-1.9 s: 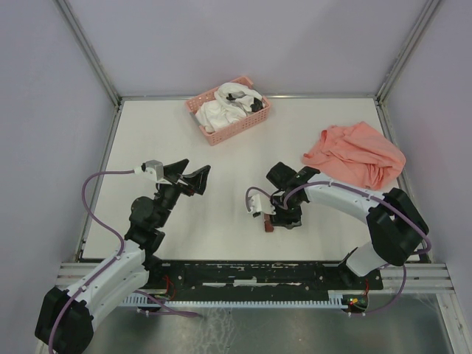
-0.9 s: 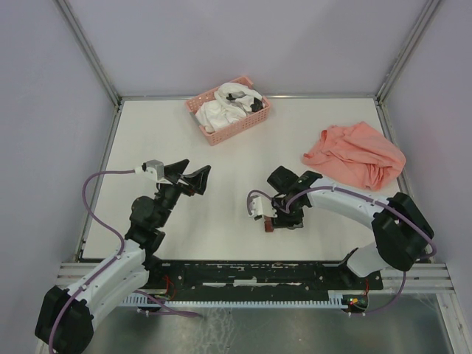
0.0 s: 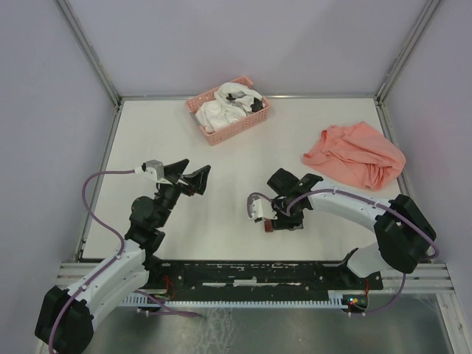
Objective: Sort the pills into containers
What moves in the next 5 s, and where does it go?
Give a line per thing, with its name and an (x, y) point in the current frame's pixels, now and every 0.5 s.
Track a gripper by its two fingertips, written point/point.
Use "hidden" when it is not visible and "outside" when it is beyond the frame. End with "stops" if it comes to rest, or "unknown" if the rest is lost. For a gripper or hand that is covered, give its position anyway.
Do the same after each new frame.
clear pill jar: hidden hidden hidden hidden (280, 212) (270, 199) (276, 169) (279, 164) stops
robot's left gripper: (188, 159)/(208, 165) (188, 159)/(208, 165) (188, 159)/(208, 165) (188, 159)/(208, 165) (188, 159)/(208, 165) (201, 168)/(219, 171) (196, 179)/(216, 177) (193, 179)/(212, 177) (194, 183)/(211, 183) (193, 181)/(207, 182) (195, 183)/(207, 183)
robot's right gripper: (291, 228)/(288, 215) (290, 229)/(287, 215) (289, 229)/(286, 215) (290, 228)/(288, 214) (287, 226)/(285, 212) (270, 218)/(268, 202) (264, 176)/(265, 161) (269, 178)/(269, 164) stops

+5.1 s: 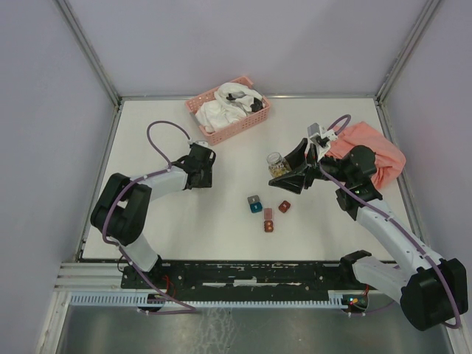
clear pill jar: (278, 165) (278, 165) (279, 167) (278, 175) (276, 182) (273, 188) (273, 190) (274, 192) (274, 194) (275, 197) (275, 192)
clear jar lid: hidden hidden hidden (231, 179) (242, 181) (253, 183) (259, 185) (260, 186) (262, 187) (265, 189) (266, 185)
robot's left gripper: (195, 183)/(207, 183) (195, 183)/(206, 183) (199, 181)/(209, 181) (229, 177)/(232, 178) (238, 176)/(239, 178) (252, 181)/(255, 183) (256, 185)/(260, 186) (257, 185)/(262, 187) (258, 186)/(264, 188) (261, 189)/(267, 191) (265, 184)/(269, 188)
robot's right gripper: (269, 179)/(270, 166) (269, 179)/(270, 166) (270, 180)/(270, 166) (272, 190)/(272, 175) (269, 201)/(269, 185) (268, 204)/(268, 188) (268, 203)/(269, 187) (268, 204)/(268, 189) (268, 204)/(269, 189) (270, 208)/(271, 193) (267, 208)/(267, 196)

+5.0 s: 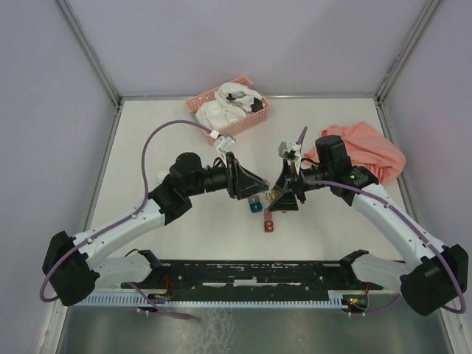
clear pill jar: (275, 192) (275, 189) (276, 186) (277, 182) (277, 182) (277, 182) (277, 182) (275, 184) stops
robot's left gripper: (265, 183)/(269, 188) (260, 183)/(268, 195) (239, 185)/(250, 199) (240, 174)/(252, 175) (252, 171)/(266, 165) (262, 174)/(275, 168) (265, 174)/(273, 171) (265, 175)/(274, 174) (265, 174)/(269, 181) (252, 164)/(262, 179) (227, 172)/(238, 184)
robot's right gripper: (267, 208)/(266, 196) (265, 203)/(263, 191) (267, 204)/(265, 190) (272, 196)/(273, 180) (272, 194)/(274, 178) (272, 194)/(274, 178) (272, 195)/(274, 179) (270, 198)/(271, 184) (266, 201)/(263, 189) stops

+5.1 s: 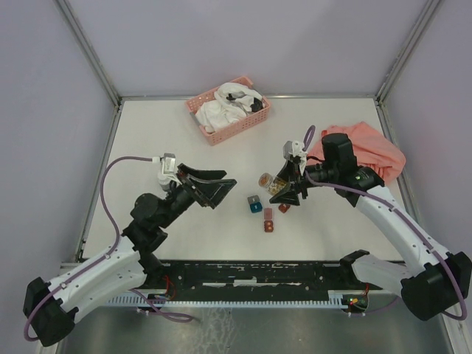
robot's left gripper: (226, 171)/(235, 179) (246, 172)/(259, 168) (258, 172)/(274, 165) (261, 171)/(274, 165) (263, 172)/(274, 167) (266, 172)/(274, 169) (265, 169)/(271, 172) (265, 167)/(271, 174) (243, 162)/(257, 172) (231, 167)/(241, 172) (254, 171)/(272, 165)

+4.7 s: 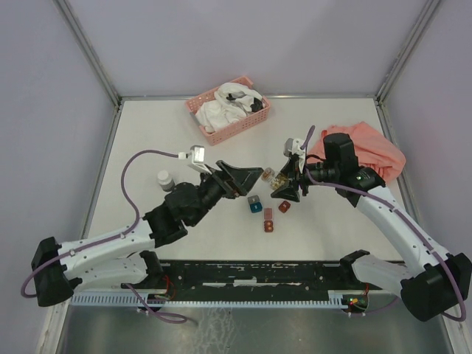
robot's left gripper: (246, 170)/(261, 168) (256, 171)/(273, 164) (262, 171)/(274, 166) (266, 171)/(275, 167) (264, 170)/(271, 170) (263, 166)/(268, 170) (242, 166)/(253, 173) (240, 175)/(252, 171) (254, 176)/(270, 165) (257, 175)/(270, 165) (261, 173)/(269, 167)
robot's right gripper: (271, 193)/(273, 179) (272, 193)/(274, 179) (272, 193)/(274, 179) (272, 194)/(274, 180) (267, 197)/(268, 185) (263, 194)/(262, 183) (264, 198)/(263, 186) (268, 198)/(268, 184) (269, 195)/(270, 180) stops

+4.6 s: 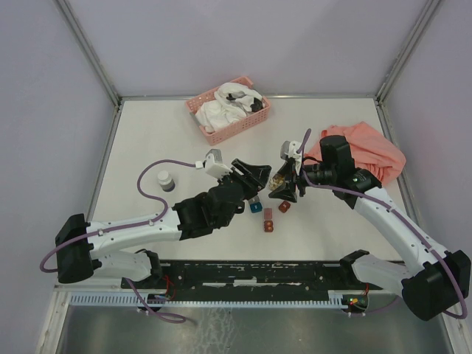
clear jar lid: (268, 176) (265, 176) (262, 175) (260, 175) (258, 176) (259, 176) (263, 176) (267, 176) (267, 177) (264, 177) (260, 177)
robot's left gripper: (259, 173)/(269, 167) (261, 173)/(269, 167) (261, 171)/(269, 168) (259, 166)/(265, 169) (247, 158)/(257, 164) (231, 165)/(242, 165) (251, 173)/(265, 162) (256, 175)/(269, 165) (260, 175)/(268, 168) (261, 174)/(268, 168) (258, 167)/(263, 169)
robot's right gripper: (269, 194)/(271, 179) (270, 195)/(272, 180) (267, 195)/(269, 182) (261, 194)/(260, 182) (262, 196)/(260, 184) (266, 199)/(265, 186) (269, 195)/(270, 181) (268, 195)/(271, 181) (269, 195)/(271, 181) (268, 195)/(270, 182) (260, 194)/(260, 182)

